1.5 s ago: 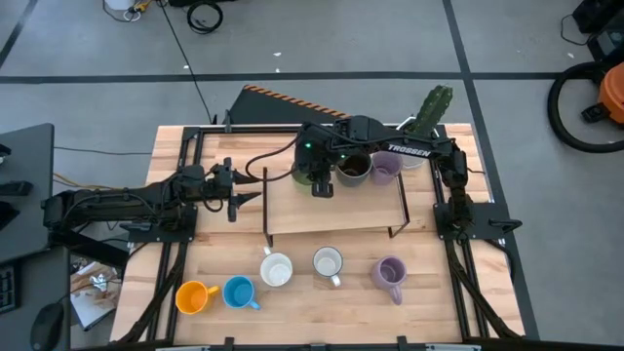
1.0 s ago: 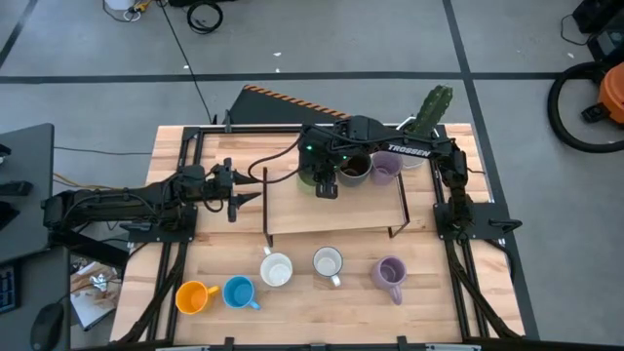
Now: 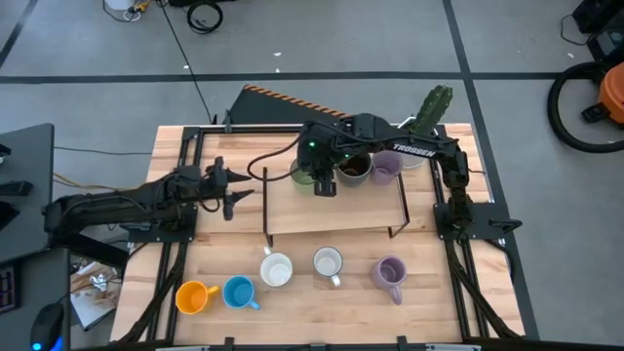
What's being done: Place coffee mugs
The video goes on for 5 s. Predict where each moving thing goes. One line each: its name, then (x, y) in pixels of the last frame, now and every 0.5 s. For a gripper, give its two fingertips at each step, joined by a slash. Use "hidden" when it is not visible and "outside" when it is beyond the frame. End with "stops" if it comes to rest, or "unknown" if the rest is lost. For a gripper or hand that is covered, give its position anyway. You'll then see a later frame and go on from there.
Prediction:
green mug: (305, 175) (305, 175) (305, 175) (305, 175) (305, 175) (306, 175) (311, 174) (314, 173) (317, 172) (320, 172) hidden
robot's left gripper: (253, 179)/(255, 190) (260, 171)/(262, 183) (270, 170)/(272, 184) (273, 164)/(276, 186) (283, 163)/(287, 185) (294, 168)/(296, 190) (302, 169)/(304, 190) (304, 164)/(306, 186) (308, 165)/(311, 187) (305, 160)/(308, 183) (280, 167)/(283, 188)

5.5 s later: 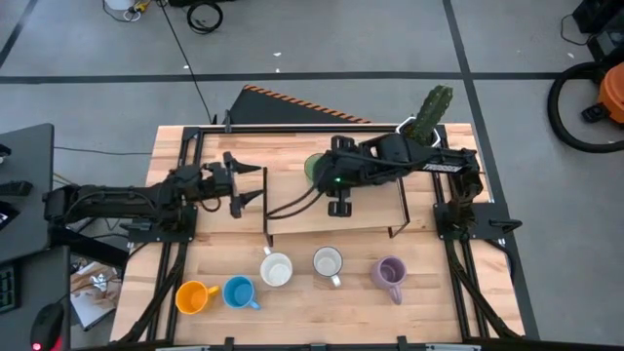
robot's left gripper: (262, 168)/(266, 189) (256, 172)/(259, 192) (254, 177)/(256, 197) (250, 204)/(250, 222) (234, 242)/(235, 255) (226, 255)/(231, 268) (225, 273)/(230, 290) (226, 285)/(234, 301) (226, 293)/(231, 309) (231, 297)/(235, 311) (242, 302)/(243, 317)
robot's right gripper: (322, 185)/(323, 175) (333, 190)/(334, 181) (343, 205)/(344, 195) (346, 220)/(345, 210) (345, 231)/(344, 221) (338, 236)/(337, 226) (337, 236)/(336, 226) (337, 236)/(335, 226) (337, 234)/(336, 224) (343, 218)/(342, 208) (343, 221)/(342, 211)

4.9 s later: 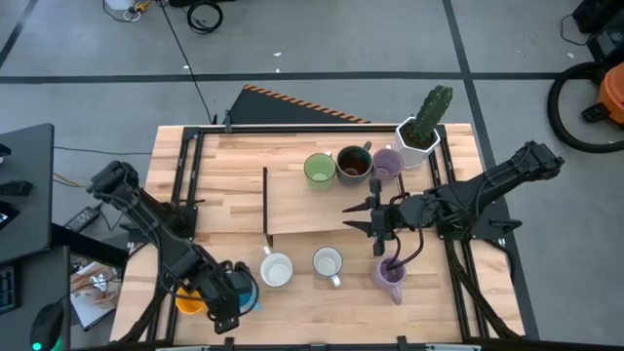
blue mug: (240, 292) (240, 292) (240, 292) (240, 292) (239, 292) (240, 291) (237, 284) (248, 266) (266, 248) (301, 226) (308, 219)
robot's left gripper: (239, 300)/(241, 316) (236, 296)/(236, 311) (235, 292)/(234, 315) (243, 297)/(240, 319) (243, 297)/(241, 312) (242, 305)/(242, 307) (239, 298)/(239, 300) (242, 284)/(241, 286) (259, 261)/(258, 263) (293, 233)/(292, 235) (314, 226)/(312, 227)
robot's right gripper: (343, 222)/(342, 212) (343, 222)/(342, 212) (343, 222)/(342, 212) (343, 224)/(342, 214) (342, 221)/(342, 211) (342, 223)/(341, 213) (342, 221)/(341, 211) (341, 219)/(341, 209) (350, 214)/(350, 204) (358, 213)/(358, 203) (368, 207)/(368, 197)

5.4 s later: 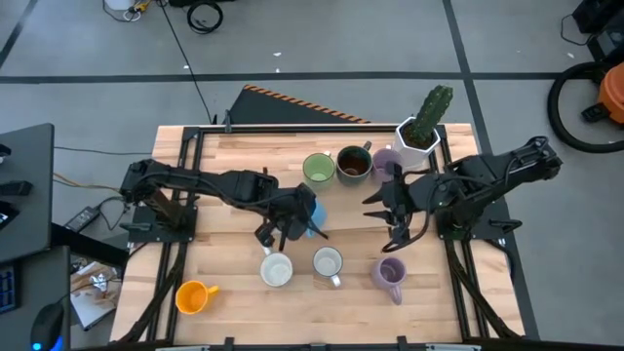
robot's left gripper: (301, 223)/(300, 224) (294, 220)/(292, 222) (298, 215)/(292, 223) (303, 209)/(295, 219) (303, 206)/(295, 218) (298, 200)/(293, 213) (275, 204)/(273, 216) (264, 209)/(262, 220) (262, 213)/(261, 223) (261, 212)/(260, 222) (255, 210)/(255, 220)
robot's right gripper: (364, 214)/(363, 204) (361, 217)/(360, 207) (361, 217)/(360, 207) (360, 217)/(360, 207) (360, 217)/(359, 206) (359, 217)/(358, 207) (358, 217)/(357, 207) (339, 216)/(338, 206) (310, 210)/(310, 200) (294, 210)/(296, 200) (286, 206)/(287, 195)

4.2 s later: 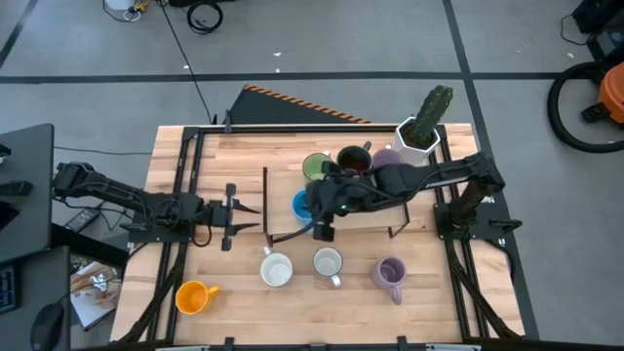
robot's right gripper: (302, 208)/(303, 198) (292, 209)/(294, 199) (283, 205)/(284, 195) (280, 214)/(280, 202) (277, 217)/(278, 197) (285, 210)/(287, 192) (303, 217)/(305, 200) (296, 219)/(298, 203) (293, 225)/(295, 209) (300, 221)/(302, 207) (304, 220)/(305, 211)

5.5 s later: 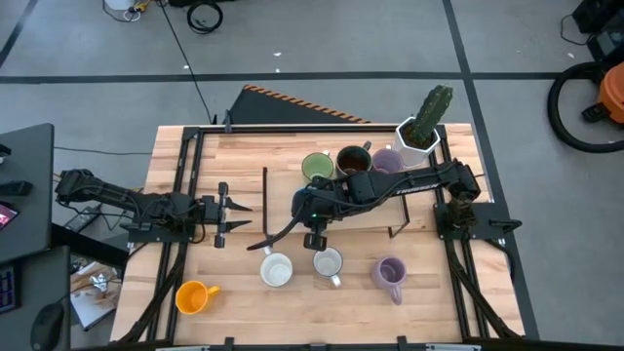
blue mug: hidden hidden (331, 200) (350, 207) (374, 202) (387, 200) stops
robot's left gripper: (253, 211)/(253, 221) (253, 211)/(253, 221) (253, 211)/(253, 221) (253, 211)/(253, 221) (253, 211)/(253, 221) (253, 211)/(253, 221) (253, 211)/(253, 221) (253, 211)/(253, 221) (253, 211)/(253, 221) (253, 208)/(252, 218) (246, 232)/(242, 242)
robot's right gripper: (302, 220)/(302, 218) (311, 215)/(311, 213) (333, 217)/(333, 214) (348, 223)/(348, 221) (366, 217)/(366, 215) (379, 214)/(380, 212) (380, 215)/(381, 210) (381, 217)/(386, 205) (377, 215)/(383, 203) (360, 202)/(365, 188) (374, 195)/(377, 179)

